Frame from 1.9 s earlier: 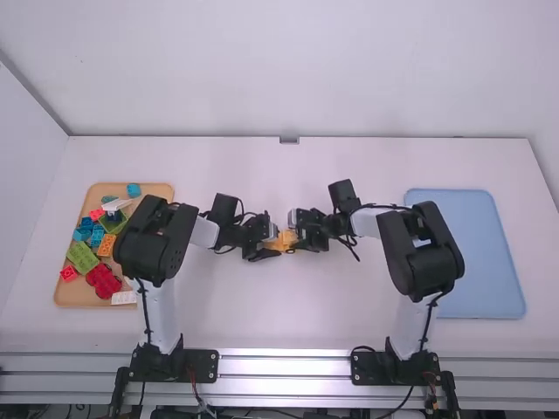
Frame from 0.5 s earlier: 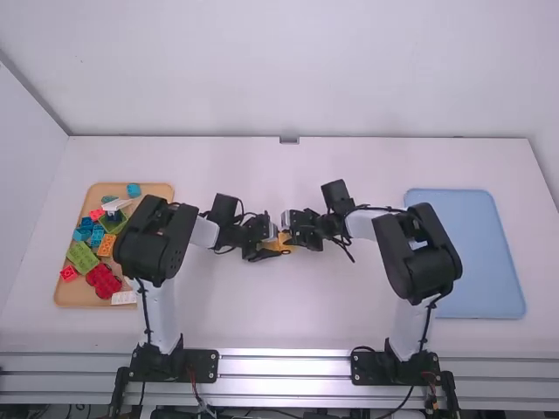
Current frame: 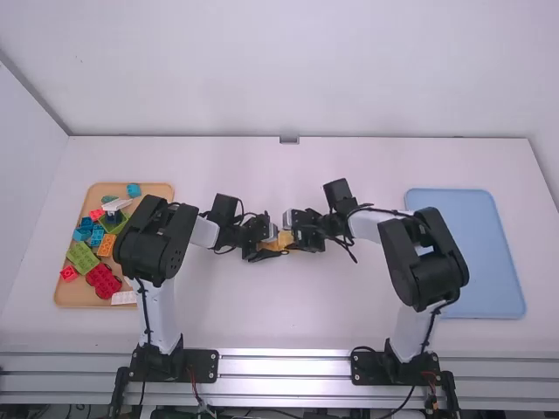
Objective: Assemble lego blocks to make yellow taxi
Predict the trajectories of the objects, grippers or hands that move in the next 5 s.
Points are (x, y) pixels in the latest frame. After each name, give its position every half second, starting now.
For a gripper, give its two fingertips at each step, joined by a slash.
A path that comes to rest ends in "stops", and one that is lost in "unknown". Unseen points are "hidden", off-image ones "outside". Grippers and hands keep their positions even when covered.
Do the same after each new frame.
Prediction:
robot's left gripper: (279, 234)/(280, 254) (280, 235)/(280, 254) (280, 235)/(280, 254) (280, 235)/(280, 254) (280, 235)/(280, 254) (280, 235)/(281, 254) (280, 236)/(281, 254) (280, 236)/(281, 254) (280, 232)/(281, 257) (270, 229)/(273, 260) (181, 191)/(209, 210)
robot's right gripper: (286, 247)/(285, 230) (286, 232)/(286, 232) (291, 234)/(291, 234) (282, 238)/(282, 238) (281, 238)/(281, 238) (280, 240)/(280, 240) (281, 240)/(281, 240) (283, 239)/(283, 239) (302, 227)/(306, 194) (307, 227)/(314, 195) (307, 223)/(313, 191)

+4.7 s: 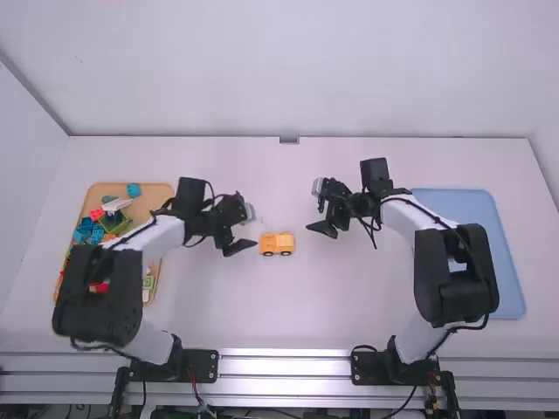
robot's left gripper: (250, 213)/(258, 245) (133, 214)/(169, 214) (89, 234)/(121, 231) (109, 233)/(126, 242) (113, 237)/(125, 246) (118, 241)/(130, 250) (121, 244)/(131, 252) (123, 246)/(129, 251) (127, 245)/(132, 248) (142, 192)/(148, 198) (230, 183)/(233, 190)
robot's right gripper: (307, 226)/(314, 194) (307, 223)/(314, 191) (309, 215)/(319, 185) (311, 210)/(323, 181) (311, 208)/(324, 180) (311, 208)/(324, 181) (310, 208)/(324, 181) (310, 208)/(324, 182) (309, 207)/(324, 181) (301, 191)/(315, 167) (281, 195)/(294, 176)

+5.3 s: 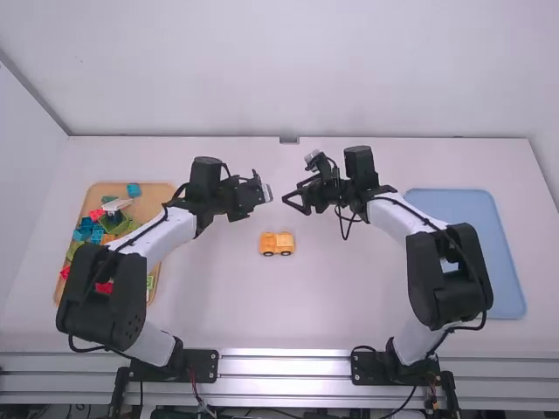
yellow sloped lego block: hidden (271, 193) (273, 195) (275, 197) (277, 199) (278, 200) (281, 203) (278, 208) (277, 207) (276, 205) (275, 203)
robot's left gripper: (260, 191)/(262, 196) (269, 192)/(270, 198) (276, 196)/(277, 201) (277, 195)/(278, 201) (279, 196)/(279, 202) (274, 178)/(282, 214) (259, 174)/(269, 205) (268, 191)/(271, 220) (277, 197)/(279, 227) (277, 196)/(279, 220) (277, 203)/(278, 214)
robot's right gripper: (283, 198)/(297, 186) (290, 192)/(303, 182) (281, 197)/(289, 187) (278, 197)/(283, 189) (276, 197)/(278, 194) (277, 198)/(279, 195) (285, 200)/(287, 194) (279, 212)/(278, 203) stops

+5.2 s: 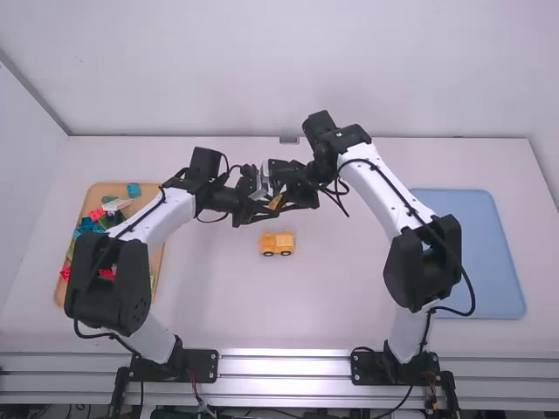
yellow sloped lego block: (274, 203) (280, 181) (282, 161) (282, 157) (282, 157) (282, 159) (290, 156) (289, 179) (271, 205) (259, 216) hidden
robot's left gripper: (277, 204)/(278, 213) (280, 180)/(281, 190) (283, 159)/(284, 170) (283, 158)/(284, 168) (283, 157)/(284, 168) (283, 151)/(284, 173) (278, 157)/(285, 187) (231, 155)/(252, 176) (164, 148)/(199, 163) (128, 179)/(170, 184) (126, 182)/(169, 187)
robot's right gripper: (277, 209)/(276, 200) (278, 196)/(276, 176) (290, 172)/(288, 154) (285, 165)/(283, 147) (277, 166)/(276, 151) (277, 164)/(276, 153) (282, 152)/(285, 143) (284, 179)/(289, 171) (258, 204)/(262, 196) (244, 228)/(246, 219) (248, 234)/(249, 225)

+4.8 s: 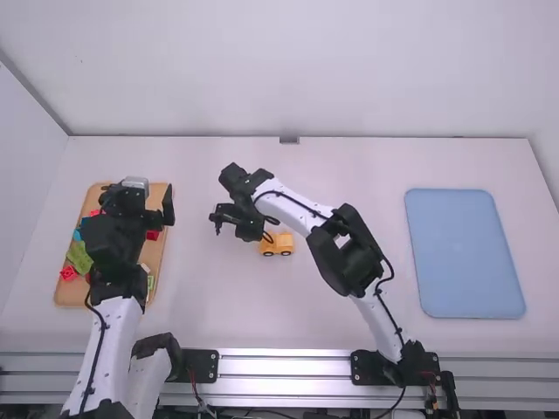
robot's left gripper: (126, 181)/(170, 186) (125, 183)/(168, 187) (126, 184)/(169, 188) (126, 184)/(169, 188) (126, 184)/(169, 188) (140, 179)/(180, 187) (178, 185)/(206, 204) (236, 215)/(242, 249) (242, 225)/(243, 256) (241, 235)/(243, 261) (243, 240)/(243, 251)
robot's right gripper: (247, 239)/(249, 230) (243, 236)/(244, 228) (234, 242)/(234, 233) (238, 246)/(238, 237) (236, 253)/(237, 228) (238, 219)/(245, 188) (304, 192)/(327, 164) (344, 180)/(377, 161) (344, 186)/(375, 167) stops

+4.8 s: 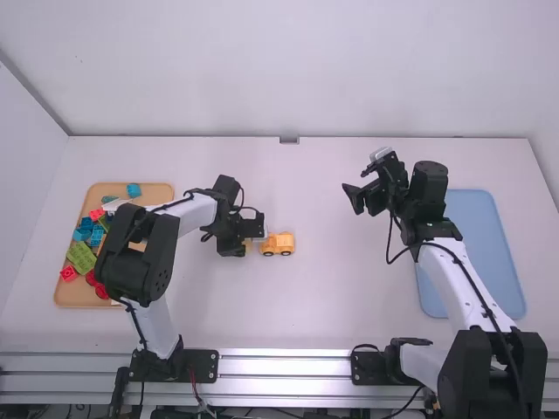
yellow sloped lego block: (244, 245) (243, 240) (241, 235) (240, 230) (240, 234) (240, 238) stops
robot's left gripper: (242, 239)/(243, 257) (243, 243)/(244, 252) (237, 222)/(245, 225) (236, 232)/(241, 224) (240, 244)/(240, 235) (242, 255)/(243, 231) (241, 252)/(245, 221) (219, 225)/(236, 196) (204, 201)/(236, 200) (214, 197)/(235, 221) (239, 220)/(241, 251)

